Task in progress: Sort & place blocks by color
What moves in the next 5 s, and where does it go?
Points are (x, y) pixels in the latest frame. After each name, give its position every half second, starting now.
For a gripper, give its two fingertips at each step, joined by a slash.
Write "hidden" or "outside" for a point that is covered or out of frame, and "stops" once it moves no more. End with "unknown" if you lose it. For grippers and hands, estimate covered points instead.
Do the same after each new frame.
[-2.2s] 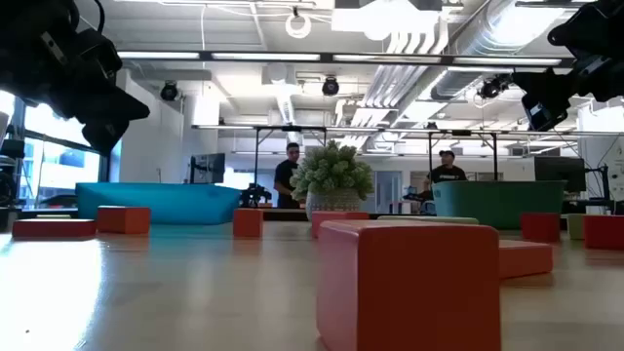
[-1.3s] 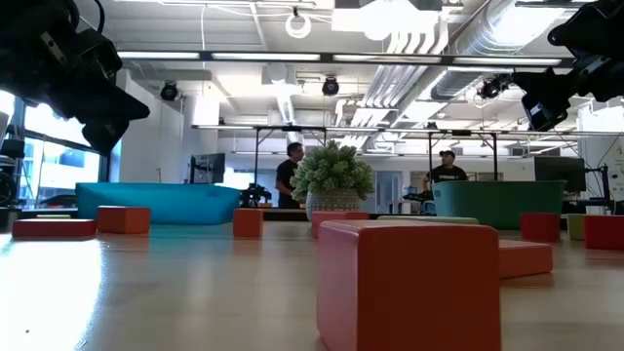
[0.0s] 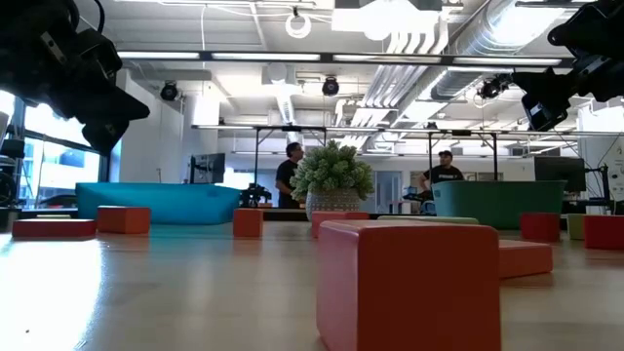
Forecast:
robot's left gripper: (148, 113)/(148, 113) (148, 113)/(148, 113) (148, 113)/(148, 113) (148, 113)/(148, 113) (152, 115)/(152, 115) (155, 109)/(155, 109) (168, 54)/(168, 54) (168, 5)/outside (191, 32)/(184, 22) (171, 84)/(159, 80) (150, 134)/(131, 132)

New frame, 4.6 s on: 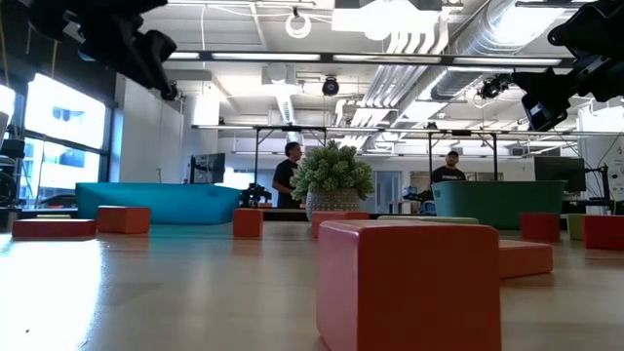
orange rectangular block: (124, 219) (124, 219) (124, 219) (124, 219) (124, 219) (122, 220) (163, 186) (197, 158) (198, 153) (189, 171) hidden
robot's left gripper: (167, 94)/(154, 91) (150, 143)/(131, 142) (145, 171)/(126, 171) (142, 191)/(114, 193) (133, 212)/(104, 214) (119, 226)/(103, 227) (158, 195)/(149, 197) (209, 152)/(206, 155) (191, 158)/(192, 159) (178, 175)/(181, 175) (172, 187)/(175, 188)

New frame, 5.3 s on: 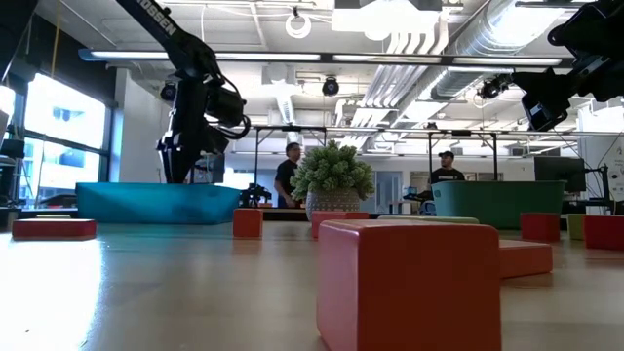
robot's left gripper: (170, 187)/(174, 188) (168, 184)/(175, 185) (194, 147)/(203, 146) (211, 93)/(218, 87) (207, 58)/(213, 49) stops
robot's right gripper: (551, 44)/(514, 80) (550, 45)/(513, 80) (548, 43)/(514, 83) (494, 47)/(484, 83) outside/(493, 31) (531, 68)/(540, 90) (557, 117)/(567, 129) (568, 164)/(573, 166) (576, 196)/(575, 191) (581, 214)/(579, 207) (588, 230)/(584, 220)

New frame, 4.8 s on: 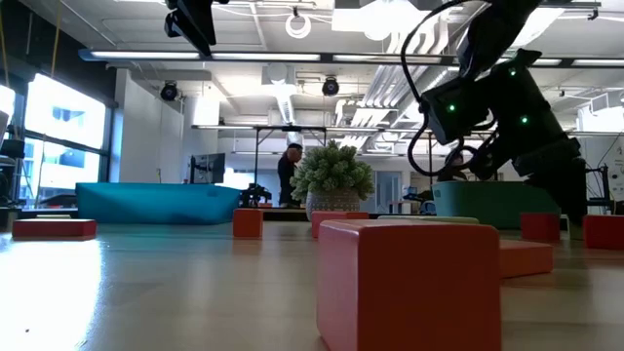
olive green block: (580, 227) (582, 227) (596, 210) (527, 165) (472, 130) hidden hidden hidden hidden hidden hidden
robot's left gripper: (209, 55)/(213, 46) (209, 55)/(213, 46) (209, 55)/(213, 46) (209, 55)/(213, 46) (209, 55)/(213, 46) (209, 55)/(213, 46) (209, 55)/(213, 46) (206, 58)/(211, 50) (193, 58)/(195, 47) (176, 82)/(172, 72) (115, 134)/(105, 129)
robot's right gripper: (585, 225)/(582, 216) (592, 232)/(589, 225) (598, 208)/(596, 205) (501, 149)/(507, 148) (465, 135)/(473, 134) (474, 183)/(481, 181) (479, 199)/(490, 196) (474, 182)/(486, 179) (455, 134)/(468, 134) (455, 127)/(468, 127) (455, 127)/(468, 127)

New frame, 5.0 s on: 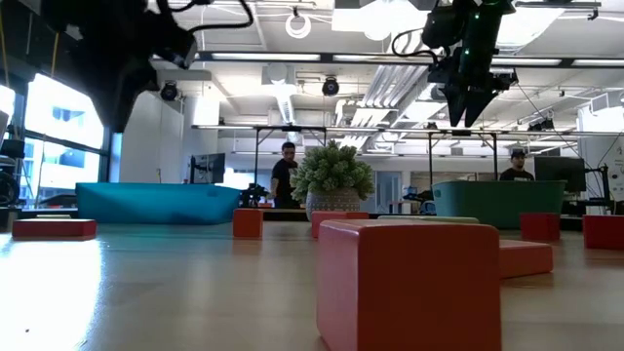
flat red block: (55, 229) (55, 229) (55, 229) (55, 229) (60, 222) (89, 186) (107, 107) (19, 20) hidden hidden hidden
robot's left gripper: (115, 134)/(105, 129) (95, 169)/(79, 166) (69, 198)/(49, 199) (67, 225)/(46, 230) (63, 232)/(51, 235) (86, 205)/(78, 206) (111, 111)/(107, 102) (15, 35)/outside outside outside outside
robot's right gripper: (455, 127)/(468, 127) (452, 126)/(465, 127) (446, 125)/(459, 125) (444, 124)/(457, 125) (444, 124)/(456, 125) (438, 122)/(449, 126) (440, 114)/(449, 122) (445, 99)/(455, 111) (441, 87)/(455, 99) (413, 60)/(429, 77) (356, 43)/(371, 67)

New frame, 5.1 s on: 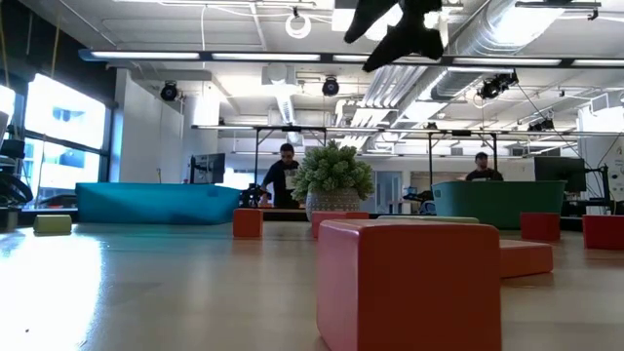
red-orange rectangular block: (340, 225) (340, 225) (340, 225) (341, 225) (343, 225) (334, 187) (316, 104) (316, 43) (312, 32) stops
robot's left gripper: outside outside outside outside outside (94, 75)/(70, 61) (188, 53)/(195, 34) (258, 27)/(262, 8) (288, 30)/(293, 8) (300, 39)/(307, 20) (303, 36)/(306, 27)
robot's right gripper: (346, 48)/(364, 73) (336, 124)/(361, 142) (337, 182)/(366, 193) (333, 215)/(363, 222) (345, 236)/(364, 239) (346, 215)/(356, 219) (321, 106)/(326, 115) (323, 49)/(323, 60) (320, 39)/(318, 50) (315, 34)/(313, 45) (316, 36)/(314, 47)

